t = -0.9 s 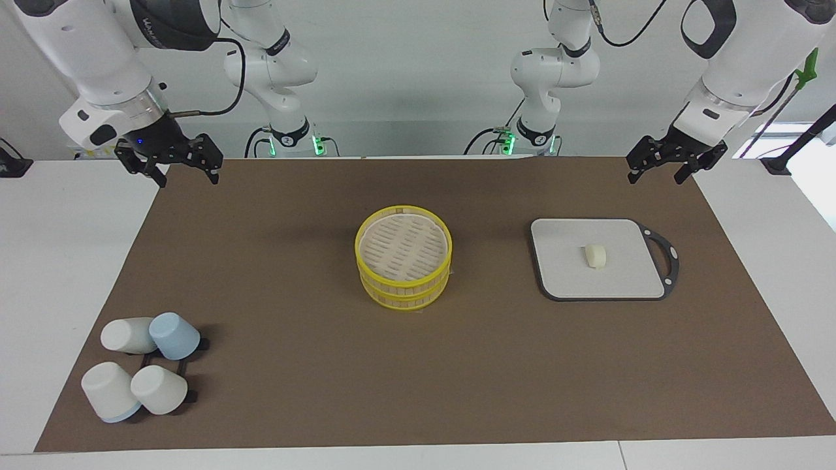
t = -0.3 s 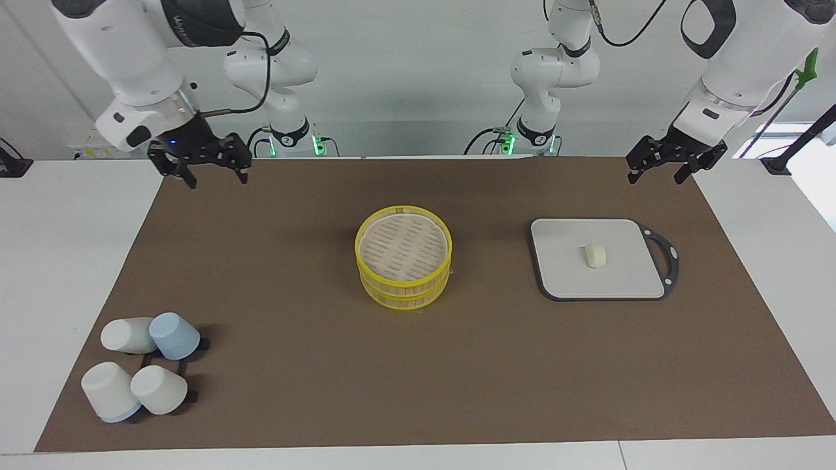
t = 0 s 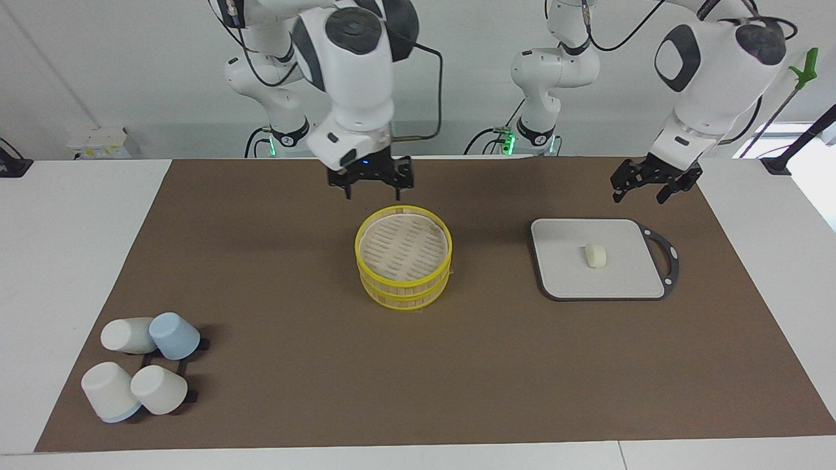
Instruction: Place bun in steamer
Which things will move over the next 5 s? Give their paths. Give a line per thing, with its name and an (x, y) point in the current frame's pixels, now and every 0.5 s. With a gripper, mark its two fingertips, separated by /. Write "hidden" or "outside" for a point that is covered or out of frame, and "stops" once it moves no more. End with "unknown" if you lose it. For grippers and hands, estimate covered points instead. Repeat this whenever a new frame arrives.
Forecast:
yellow-rimmed steamer lid: (404, 249) (404, 249) (404, 249) (404, 249) (388, 246) (303, 250) (236, 251) (235, 247) (238, 247) (277, 255) (362, 256)
small white bun: (596, 256) (596, 256) (596, 256) (596, 256) (594, 257) (512, 250) (425, 248) (417, 268) (415, 268) (415, 268) hidden
robot's left gripper: (618, 199)/(659, 200) (584, 231)/(619, 234) (577, 250)/(611, 253) (584, 257)/(602, 258) (588, 257)/(602, 257) (521, 256)/(536, 252) (409, 251)/(424, 248) (407, 272)/(422, 270) (400, 268)/(435, 263) (495, 243)/(532, 230) (608, 224)/(649, 217)
robot's right gripper: (350, 197)/(395, 199) (433, 237)/(472, 236) (439, 248)/(470, 247) (447, 245)/(454, 245) (440, 243)/(443, 243) (359, 243)/(362, 243) (289, 238)/(293, 238) (289, 233)/(293, 232) (291, 233)/(295, 232) (327, 241)/(331, 241) (428, 241)/(432, 241)

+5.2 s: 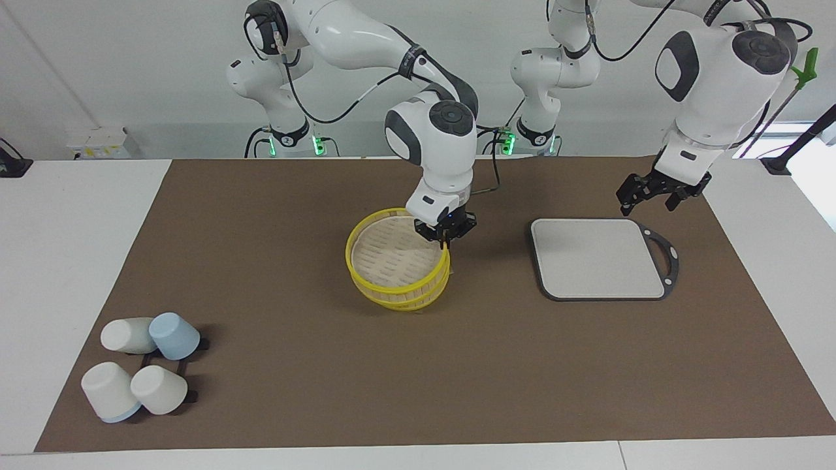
robot's left gripper: (626, 214)/(667, 208) (627, 194)/(670, 191) stops
robot's right gripper: (442, 248)/(445, 248) (448, 251)/(451, 250) (447, 245)/(450, 245) (443, 244)/(446, 244) (446, 246)/(449, 245) (447, 248)/(450, 247) (430, 250)/(459, 246) (387, 250)/(427, 249) (266, 221)/(310, 222) (181, 170)/(227, 168) (187, 171)/(233, 169)

